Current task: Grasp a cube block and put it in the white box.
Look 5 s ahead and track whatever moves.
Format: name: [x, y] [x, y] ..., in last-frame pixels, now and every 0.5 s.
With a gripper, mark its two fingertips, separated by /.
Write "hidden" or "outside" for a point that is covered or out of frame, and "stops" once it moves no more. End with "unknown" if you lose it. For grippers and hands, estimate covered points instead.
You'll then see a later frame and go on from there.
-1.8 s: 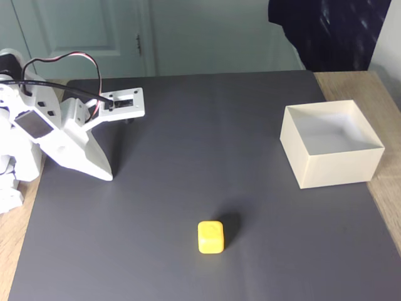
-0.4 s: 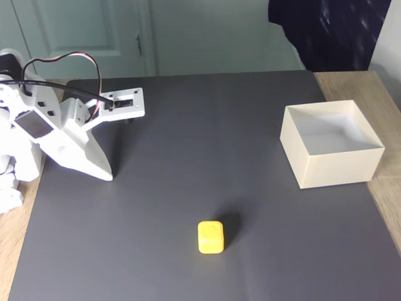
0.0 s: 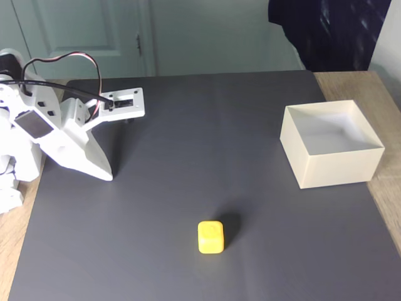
gripper: [111, 177]/[112, 177] [111, 177]/[112, 177] [111, 177]/[112, 177] [112, 178]/[112, 178] [123, 166]/[124, 166] [144, 149]/[145, 149] [174, 161]/[181, 154] [185, 214]/[213, 197] [201, 237]/[235, 220] [211, 258]/[252, 241] [214, 260]/[252, 244]

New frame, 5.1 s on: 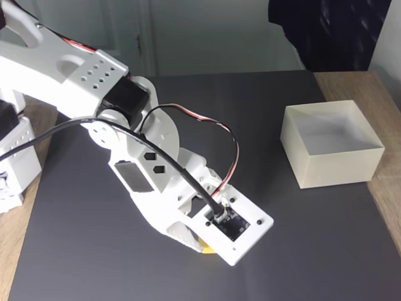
yellow cube: [211, 237] [212, 238] [214, 239] [217, 240] [217, 240] [218, 239] [219, 239] [220, 239] [221, 240] [227, 228] [258, 164]
gripper: [215, 258]/[252, 244] [217, 254]/[244, 242] [214, 253]/[233, 246] [217, 248]/[233, 241] [209, 230]/[240, 216] [206, 254]/[241, 242] [219, 266]/[252, 255] [222, 259]/[249, 249] [225, 257]/[243, 250] [221, 252]/[236, 246] [262, 167]/[274, 156]

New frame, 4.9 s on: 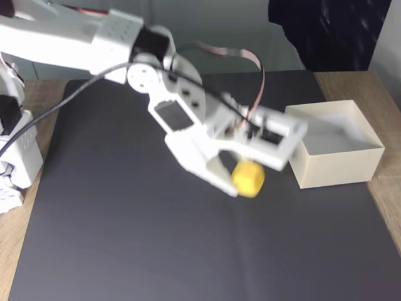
yellow cube: [248, 179] [299, 105] [337, 87] [351, 128] [343, 155] [329, 156] [324, 156] stops
gripper: [251, 190]/[264, 181] [308, 84]/[316, 69] [346, 102]/[354, 88] [364, 103]/[373, 85] [356, 114]/[365, 97] [300, 90]/[300, 89] [211, 112]/[211, 112] [170, 127]/[170, 126] [154, 137]/[154, 137] [127, 170]/[128, 170] [112, 181]/[112, 180]

